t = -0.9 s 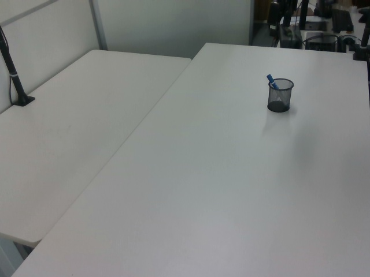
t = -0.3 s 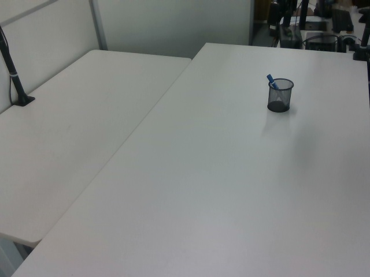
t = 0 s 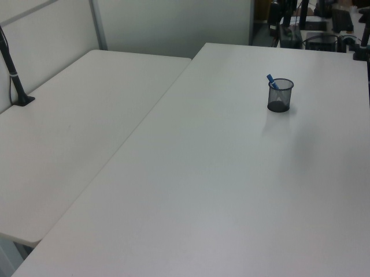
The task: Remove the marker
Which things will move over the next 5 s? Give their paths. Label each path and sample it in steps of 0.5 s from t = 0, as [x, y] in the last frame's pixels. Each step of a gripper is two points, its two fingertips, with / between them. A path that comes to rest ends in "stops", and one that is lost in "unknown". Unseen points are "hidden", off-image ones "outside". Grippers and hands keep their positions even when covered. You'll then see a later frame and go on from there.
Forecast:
blue and white marker: [277, 91] [277, 91] [277, 91] [277, 91] [277, 91] [277, 91] [277, 87] [277, 66] [268, 56] [257, 97] [260, 133]
gripper: [285, 27]/[273, 37] [287, 28]/[285, 39] [285, 50]/[284, 64] [278, 67]/[275, 81] [269, 74]/[264, 86] [266, 81]/[264, 84] [265, 79]/[264, 81] [266, 55]/[265, 57] [255, 38]/[254, 40] [240, 83]/[238, 85] [243, 127]/[242, 129]

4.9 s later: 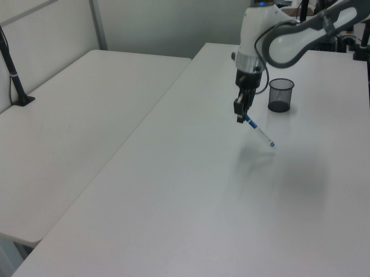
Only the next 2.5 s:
blue and white marker: [259, 130] [263, 145] stops
gripper: [242, 122]/[240, 124] [243, 141]/[241, 143] [244, 139]/[239, 147] [242, 128]/[232, 140] [252, 85]/[241, 96] [284, 48]/[270, 58]

